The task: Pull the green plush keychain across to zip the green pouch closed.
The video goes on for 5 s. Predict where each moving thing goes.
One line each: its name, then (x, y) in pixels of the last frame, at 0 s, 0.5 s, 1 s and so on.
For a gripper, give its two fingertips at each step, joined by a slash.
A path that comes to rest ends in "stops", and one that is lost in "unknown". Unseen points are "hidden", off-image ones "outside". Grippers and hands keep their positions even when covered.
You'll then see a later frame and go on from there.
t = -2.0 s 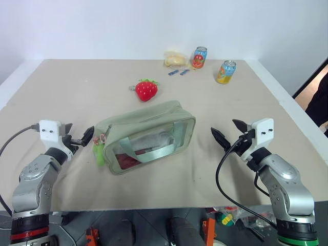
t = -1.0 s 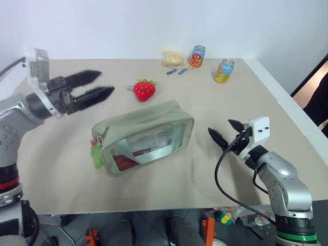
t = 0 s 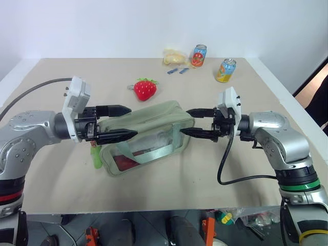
green pouch with clear window: (144, 137) (143, 136) (166, 108) (161, 115) (157, 121) stops
green plush keychain: (97, 153) (95, 149) (122, 103) (117, 113) (112, 124) (111, 124) (110, 121) (110, 118) (109, 112) (137, 79) (148, 98)
left gripper: (132, 110)/(138, 133) (129, 107)/(137, 129) (123, 99)/(133, 120) (111, 107)/(123, 121) (95, 117)/(109, 124) (97, 123)/(109, 128) (105, 125)/(111, 128) (110, 126)/(113, 128) (107, 118)/(110, 120) (125, 85)/(127, 88) (137, 104)/(142, 113)
right gripper: (186, 111)/(180, 130) (183, 116)/(179, 121) (197, 106)/(193, 109) (195, 108)/(191, 112) (195, 109)/(191, 113) stops

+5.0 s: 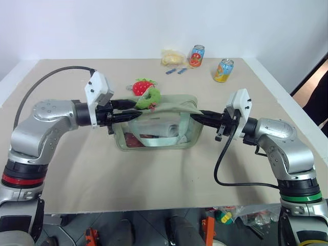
green pouch with clear window: (156, 122) (156, 122) (156, 122) (158, 122) (160, 123) (162, 124) (162, 124) (161, 123) (170, 121) (168, 121) (167, 122)
green plush keychain: (148, 98) (141, 95) (142, 94) (142, 92) (144, 93) (146, 94) (145, 94) (143, 93) (180, 85) hidden hidden
left gripper: (137, 104)/(142, 113) (115, 106)/(124, 121) (113, 120)/(122, 129) (119, 119)/(122, 121) (120, 121)/(124, 122) (122, 123)/(125, 124) (122, 123)/(125, 125) (122, 122)/(126, 123) (130, 117)/(133, 118) (128, 118)/(131, 119) (127, 119)/(130, 120)
right gripper: (194, 111)/(190, 115) (194, 111)/(190, 115) (194, 112)/(189, 117) (196, 110)/(186, 119) (179, 92)/(168, 101) (163, 74)/(150, 83) (155, 85)/(140, 95) (150, 90)/(147, 92) (188, 83)/(184, 86) (208, 107)/(205, 109) (206, 126)/(203, 128)

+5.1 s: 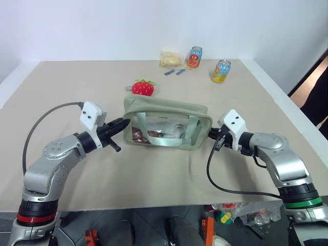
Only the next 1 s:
green plush keychain: hidden (219, 122) (213, 134)
left gripper: (127, 119)/(130, 120) (125, 116)/(135, 124) (124, 112)/(139, 126)
right gripper: (205, 130)/(203, 132) (212, 118)/(206, 128) (224, 107)/(212, 121)

